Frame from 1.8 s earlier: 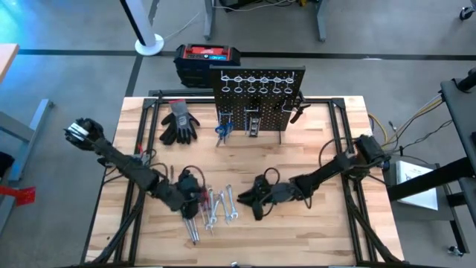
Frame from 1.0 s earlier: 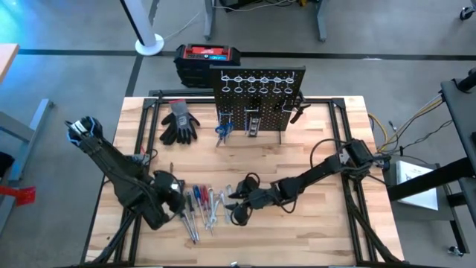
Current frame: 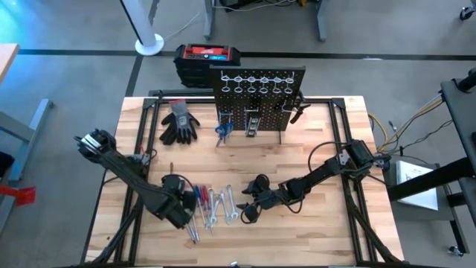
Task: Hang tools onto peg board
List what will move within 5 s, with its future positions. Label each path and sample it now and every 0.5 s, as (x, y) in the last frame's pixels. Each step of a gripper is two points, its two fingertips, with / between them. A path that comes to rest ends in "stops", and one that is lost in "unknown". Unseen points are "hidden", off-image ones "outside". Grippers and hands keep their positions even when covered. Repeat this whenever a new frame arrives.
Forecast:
short gray screwdriver: (189, 214) (192, 209) (194, 204) (199, 200) (212, 197) (220, 194) (223, 194) (228, 189) (237, 175) (246, 160) (249, 154)
long gray and black screwdriver: (186, 220) (180, 221) (174, 221) (169, 222) stops
robot's left gripper: (171, 193)/(186, 195) (175, 191)/(184, 193) (184, 184)/(189, 185) (211, 171)/(215, 175) (222, 176)/(227, 181) (227, 177)/(231, 182) (229, 175)/(233, 181) (200, 158)/(212, 174) (185, 162)/(195, 172) (182, 159)/(190, 168) (182, 159)/(191, 168)
robot's right gripper: (236, 205)/(242, 193) (236, 204)/(242, 192) (236, 205)/(242, 192) (228, 208)/(230, 193) (222, 195)/(222, 179) (221, 199)/(219, 189) (219, 192)/(219, 188) (221, 185)/(222, 182) (240, 167)/(242, 165) (248, 148)/(249, 146) (247, 148)/(248, 146)

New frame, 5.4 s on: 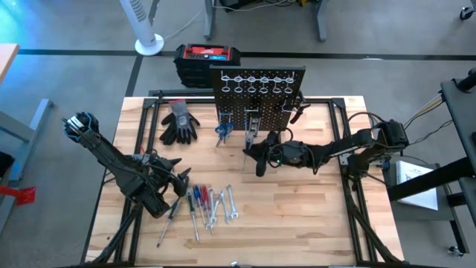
short gray screwdriver: (246, 153) (248, 155) (253, 155) (256, 153) (256, 148) (256, 143) (256, 140) (257, 135) stops
robot's left gripper: (182, 160)/(191, 168) (182, 162)/(190, 171) (182, 163)/(190, 172) (183, 163)/(191, 172) (183, 163)/(191, 172) (183, 164)/(192, 173) (183, 165)/(191, 174) (184, 165)/(192, 174) (185, 165)/(193, 174) (185, 167)/(192, 176) (184, 180)/(192, 189)
robot's right gripper: (244, 149)/(245, 147) (245, 150)/(246, 148) (254, 150)/(255, 148) (252, 150)/(253, 148) (252, 150)/(252, 148) (252, 145)/(252, 143) (252, 145)/(256, 140) (260, 147)/(264, 143) (253, 140)/(253, 140) (254, 134)/(254, 134) (247, 164)/(249, 162)

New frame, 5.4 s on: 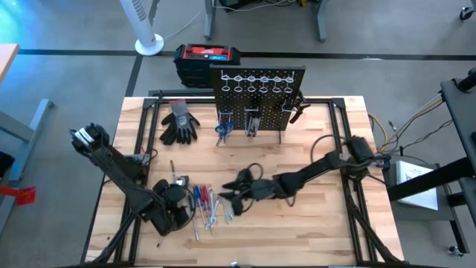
gray and black screwdriver: (193, 215) (193, 215) (193, 215) (193, 214) (194, 205) (204, 196) (224, 193) (238, 193) (241, 193) (241, 192) (249, 203)
robot's left gripper: (180, 196)/(187, 206) (183, 195)/(191, 204) (181, 194)/(192, 199) (183, 194)/(193, 198) (193, 187)/(198, 189) (209, 177)/(213, 180) (231, 175)/(234, 181) (250, 179)/(252, 186) (247, 180)/(248, 186) (247, 178)/(248, 184) (247, 179)/(248, 193)
robot's right gripper: (219, 193)/(222, 186) (208, 198)/(215, 190) (222, 191)/(230, 181) (230, 190)/(238, 179) (233, 188)/(239, 180) (244, 187)/(249, 180) (249, 195)/(250, 189) (241, 194)/(242, 187) (240, 195)/(239, 186) (233, 190)/(233, 187) (245, 205)/(244, 203)

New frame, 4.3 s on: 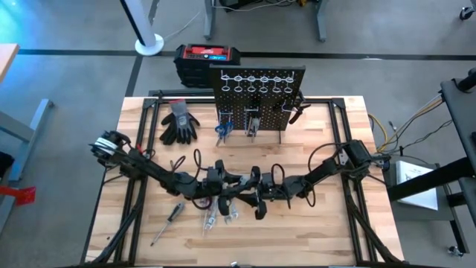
gray and black screwdriver: (240, 192) (242, 192) (249, 204) (248, 204) (247, 203) (246, 197) (246, 190) (246, 186) (248, 166) (252, 154) (252, 152)
robot's left gripper: (247, 179)/(248, 185) (246, 176)/(248, 185) (252, 191)/(247, 209) (254, 195)/(252, 205) (253, 196)/(251, 202) (251, 178)/(252, 183) (251, 176)/(252, 181) (250, 174)/(251, 183) (235, 164)/(240, 183) (227, 165)/(232, 181) (227, 164)/(232, 180)
robot's right gripper: (234, 193)/(233, 186) (237, 193)/(236, 191) (248, 209)/(247, 207) (245, 212)/(243, 210) (243, 209)/(240, 204) (244, 192)/(247, 181) (245, 189)/(246, 183) (244, 186)/(244, 185) (248, 163)/(249, 162) (251, 150)/(251, 149) (252, 146)/(253, 145)

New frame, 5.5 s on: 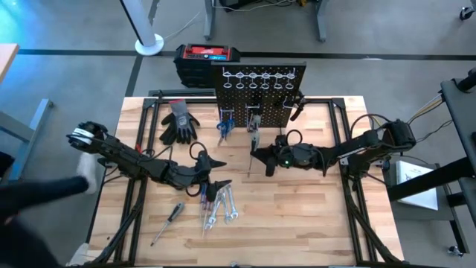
gray and black screwdriver: (253, 153) (264, 164) (256, 158) (253, 150) (253, 146) (252, 145) (251, 149) (250, 156) (250, 152) (252, 146) (256, 138)
robot's left gripper: (227, 165)/(232, 180) (222, 167)/(226, 182) (220, 166)/(225, 181) (218, 166)/(222, 181) (217, 165)/(222, 180) (217, 165)/(222, 179) (217, 165)/(222, 179) (221, 164)/(226, 180) stops
robot's right gripper: (251, 151)/(252, 150) (262, 164)/(262, 163) (252, 154)/(252, 153) (252, 146)/(252, 145) (252, 145)/(252, 144) (251, 143)/(251, 143) (250, 148)/(250, 148) (249, 158)/(249, 157) (250, 149)/(250, 148) (251, 144)/(251, 143) (254, 141)/(255, 141)

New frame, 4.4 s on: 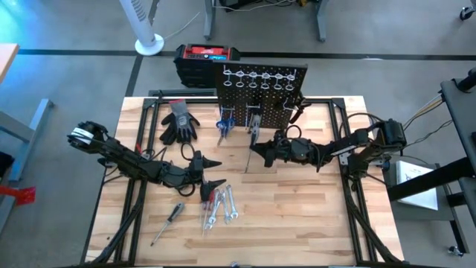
short gray screwdriver: (255, 128) (258, 124) stops
gray and black screwdriver: (251, 147) (255, 141) (260, 131) (263, 124) stops
robot's left gripper: (222, 164)/(226, 180) (222, 164)/(226, 180) (222, 165)/(226, 181) (221, 166)/(225, 182) (218, 166)/(223, 181) (217, 157)/(224, 169) (210, 146)/(217, 158) (201, 139)/(209, 150) (202, 175)/(211, 182) (183, 191)/(194, 202) (171, 202)/(182, 212)
robot's right gripper: (251, 145)/(251, 144) (253, 142)/(255, 141) (257, 135)/(259, 135) (258, 142)/(261, 141) (262, 152)/(264, 150) (285, 144)/(287, 141) (308, 125)/(308, 125) (321, 111)/(321, 111) (288, 148)/(288, 148) (281, 153)/(281, 153) (279, 153)/(279, 153)

